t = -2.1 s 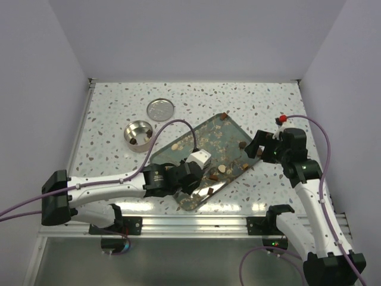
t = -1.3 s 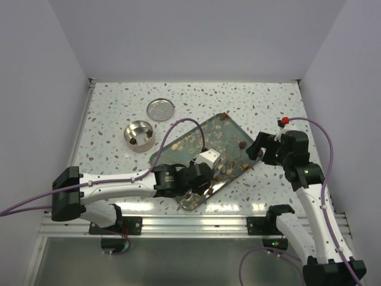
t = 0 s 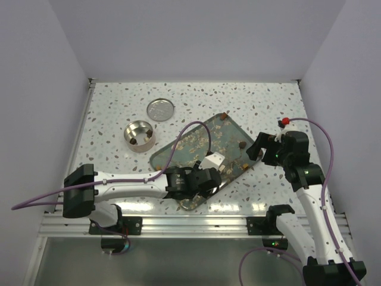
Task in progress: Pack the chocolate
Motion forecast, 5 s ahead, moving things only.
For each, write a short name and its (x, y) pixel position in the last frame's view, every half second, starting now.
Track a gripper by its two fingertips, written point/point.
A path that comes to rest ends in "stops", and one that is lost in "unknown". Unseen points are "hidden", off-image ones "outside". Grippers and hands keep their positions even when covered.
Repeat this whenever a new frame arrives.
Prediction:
metal tongs: (210, 181) (210, 182) (210, 181) (186, 169) (149, 152) (133, 145) (137, 145) (152, 148) (163, 165) (163, 169) (161, 162)
round white chocolate: (222, 169) (222, 169) (222, 167) hidden hidden hidden hidden hidden (135, 132) stops
robot's left gripper: (200, 180)/(209, 186) (201, 182)/(209, 188) (204, 183)/(209, 187) (187, 164)/(193, 167) (136, 145)/(142, 145) (129, 148)/(137, 147) (128, 148)/(137, 147) (148, 149)/(157, 150) (155, 166)/(164, 169) (156, 170)/(164, 173) (154, 163)/(163, 165)

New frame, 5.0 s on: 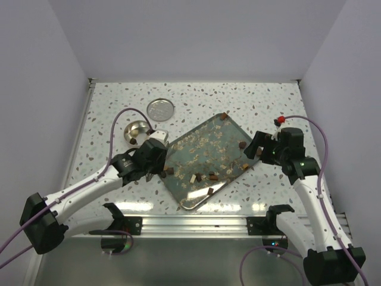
metal tongs: (161, 162) (164, 163) (166, 161) (167, 160) (167, 159) (164, 153) (150, 148) (134, 144) (135, 145) (163, 162) (181, 193)
round white chocolate: (174, 147) (176, 146) (177, 145) (178, 144) hidden hidden hidden hidden hidden (137, 141) (137, 141)
robot's left gripper: (155, 163)/(163, 165) (159, 163)/(167, 165) (158, 162)/(166, 165) (161, 161)/(169, 164) (161, 160)/(166, 162) (160, 155)/(165, 157) (134, 147)/(139, 148) (129, 147)/(137, 147) (128, 146)/(136, 147) (160, 163)/(168, 166) (174, 194)/(181, 198)

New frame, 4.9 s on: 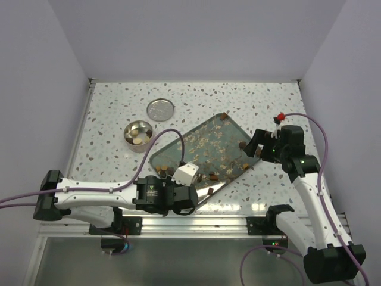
metal tongs: (182, 194) (181, 193) (182, 195) (184, 191) (183, 178) (156, 154) (135, 147) (136, 145) (146, 147) (179, 174) (185, 189)
rectangular white chocolate: (193, 178) (193, 178) (193, 178) hidden hidden hidden hidden hidden hidden (141, 136) (141, 136)
robot's left gripper: (175, 194)/(182, 198) (171, 193)/(178, 197) (172, 196)/(180, 200) (174, 198)/(181, 201) (179, 188)/(184, 190) (144, 150)/(149, 150) (131, 152)/(136, 152) (129, 148)/(137, 149) (140, 147)/(148, 148) (174, 177)/(182, 181) (178, 191)/(186, 195)

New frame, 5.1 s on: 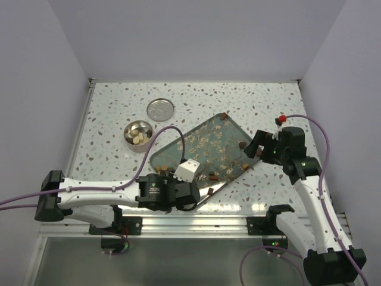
metal tongs: (186, 191) (187, 190) (188, 189) (174, 165) (146, 142) (131, 143) (130, 142) (152, 157) (184, 184) (192, 194) (193, 195)
oval dark chocolate: (199, 177) hidden hidden hidden hidden (138, 128) (144, 135) stops
robot's left gripper: (177, 191)/(186, 195) (179, 192)/(187, 196) (182, 193)/(187, 196) (175, 168)/(180, 170) (133, 138)/(138, 138) (127, 146)/(134, 146) (125, 146)/(133, 146) (147, 147)/(155, 149) (176, 183)/(182, 187) (183, 195)/(190, 200) (186, 196)/(193, 202)

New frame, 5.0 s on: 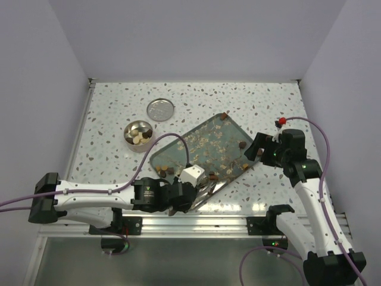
metal tongs: (193, 195) (195, 193) (197, 192) (191, 181) (158, 141) (131, 141) (131, 141) (113, 136) (97, 134) (104, 140) (110, 150)
rectangular brown chocolate: (213, 177) (213, 177) (213, 177) (206, 166) (168, 127) (139, 126) (141, 129) stops
robot's left gripper: (186, 196)/(193, 202) (187, 193)/(194, 199) (192, 193)/(197, 197) (190, 182)/(194, 184) (146, 139)/(151, 139) (127, 144)/(134, 144) (126, 145)/(134, 144) (115, 140)/(123, 139) (100, 147)/(107, 145) (103, 149)/(111, 147) (106, 153)/(116, 151)
robot's right gripper: (245, 153)/(264, 157) (245, 153)/(264, 157) (245, 153)/(264, 158) (245, 153)/(264, 158) (245, 153)/(264, 158) (244, 152)/(263, 156) (243, 152)/(262, 157) (243, 153)/(262, 157) (242, 152)/(261, 156) (241, 150)/(259, 154) (239, 149)/(256, 154)

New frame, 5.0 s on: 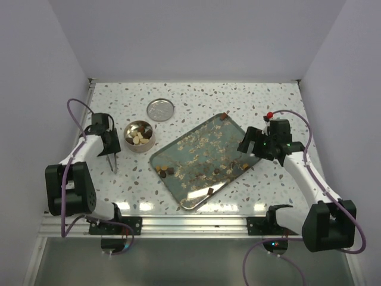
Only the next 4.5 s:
round silver tin lid: (160, 110) (160, 110) (160, 110) (160, 110) (160, 110) (160, 110) (160, 110) (160, 109) (165, 109) (177, 110)
robot's left gripper: (106, 154)/(116, 151) (101, 147)/(119, 143) (90, 136)/(111, 131) (102, 100)/(122, 99) (135, 109)/(153, 111) (140, 105)/(153, 106) (144, 108)/(149, 108) (148, 108)/(148, 108) (152, 106)/(152, 106) (165, 107)/(165, 107)
robot's right gripper: (238, 149)/(256, 154) (237, 139)/(255, 144) (238, 137)/(256, 141) (239, 135)/(257, 140) (230, 129)/(247, 133) (223, 124)/(241, 128) (219, 122)/(237, 125) (219, 122)/(237, 125) (213, 108)/(230, 111) (190, 113)/(204, 113)

